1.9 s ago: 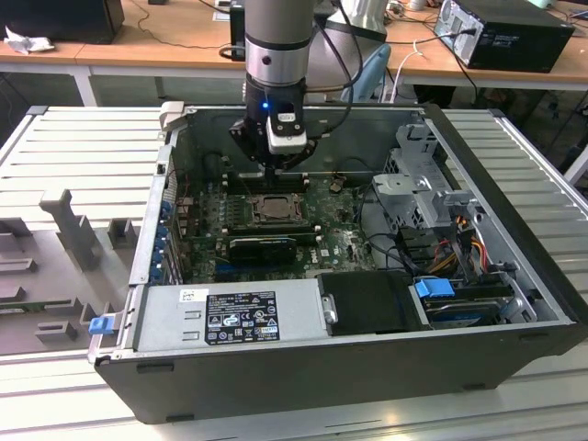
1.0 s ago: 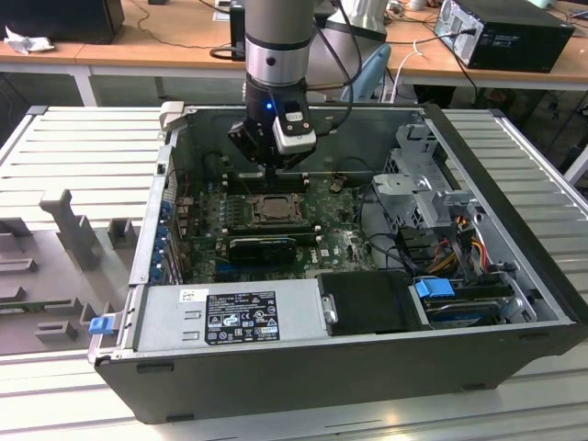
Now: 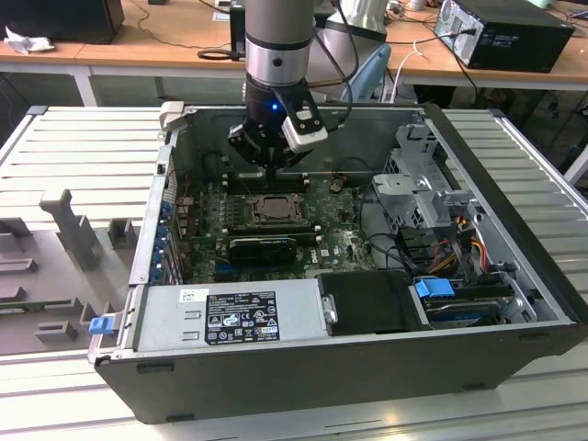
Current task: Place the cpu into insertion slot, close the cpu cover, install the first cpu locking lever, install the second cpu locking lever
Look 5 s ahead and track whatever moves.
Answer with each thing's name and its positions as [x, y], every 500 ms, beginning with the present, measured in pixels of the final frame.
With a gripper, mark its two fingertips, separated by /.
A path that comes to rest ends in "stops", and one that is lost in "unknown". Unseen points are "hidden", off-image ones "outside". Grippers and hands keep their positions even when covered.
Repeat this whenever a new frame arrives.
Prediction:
gripper: [271, 185]/[270, 185] [270, 185]/[270, 185] [270, 185]/[270, 185] [257, 186]/[257, 186] [252, 186]/[252, 186] [245, 187]/[245, 187] [231, 187]/[231, 187] [228, 186]/[227, 186] [228, 181]/[227, 182] stops

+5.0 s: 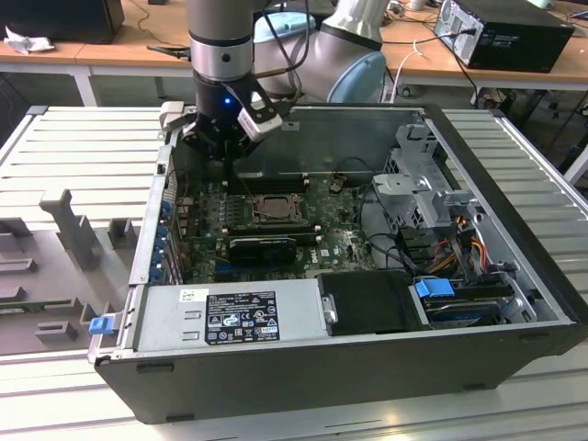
metal cpu locking lever: [244, 184] [262, 186] [269, 187] [269, 187] [269, 187] [269, 187] [269, 187] [269, 188] stops
gripper: [229, 177]/[228, 177] [246, 177]/[246, 177] [259, 177]/[259, 177] [260, 175]/[260, 175] [262, 173]/[262, 173] [266, 179]/[265, 179] [267, 181]/[266, 181] [271, 182]/[271, 182] [277, 183]/[277, 183] [282, 185]/[281, 185] [283, 185]/[282, 185]

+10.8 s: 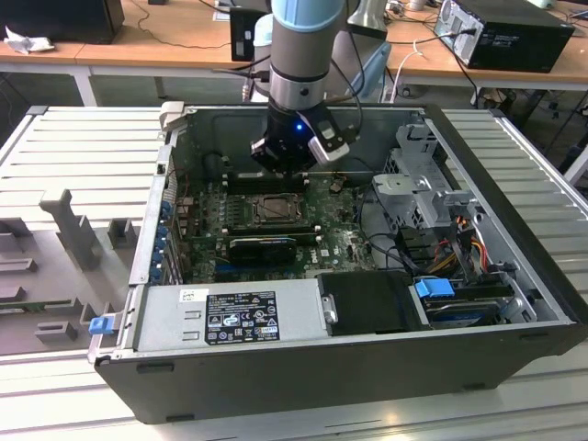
gripper: [286, 187]/[286, 187] [286, 188]/[286, 188] [286, 189]/[286, 189] [287, 190]/[286, 190] [287, 190]/[287, 190] [288, 178]/[288, 178] [289, 184]/[288, 184] [289, 191]/[289, 191] [289, 200]/[289, 200] [289, 207]/[288, 207] [283, 212]/[282, 212]

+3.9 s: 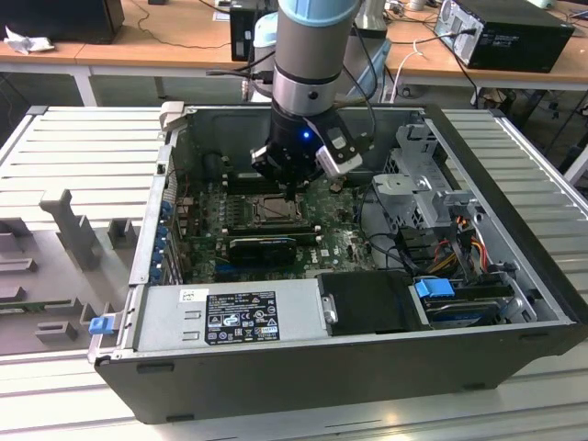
gripper: [289, 198]/[289, 198] [289, 205]/[289, 205] [285, 211]/[285, 211] [274, 213]/[273, 213] [270, 217]/[270, 217] [268, 220]/[267, 220] [262, 219]/[262, 219] [261, 221]/[260, 221] [258, 221]/[258, 221] stops

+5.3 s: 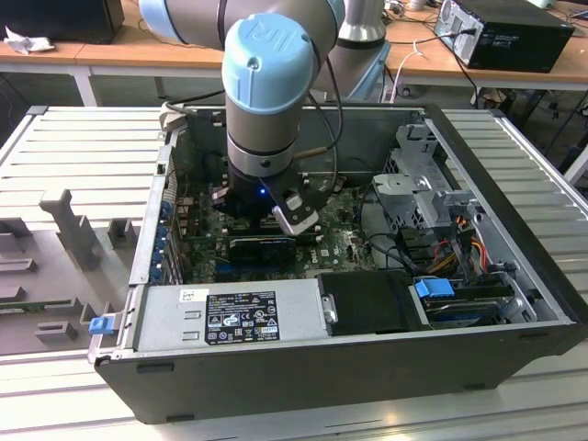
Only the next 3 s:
gripper: [255, 225]/[255, 225] [254, 225]/[254, 225] [253, 225]/[253, 225] [252, 225]/[252, 225] [251, 223]/[251, 223] [251, 216]/[251, 216] [251, 210]/[251, 210]

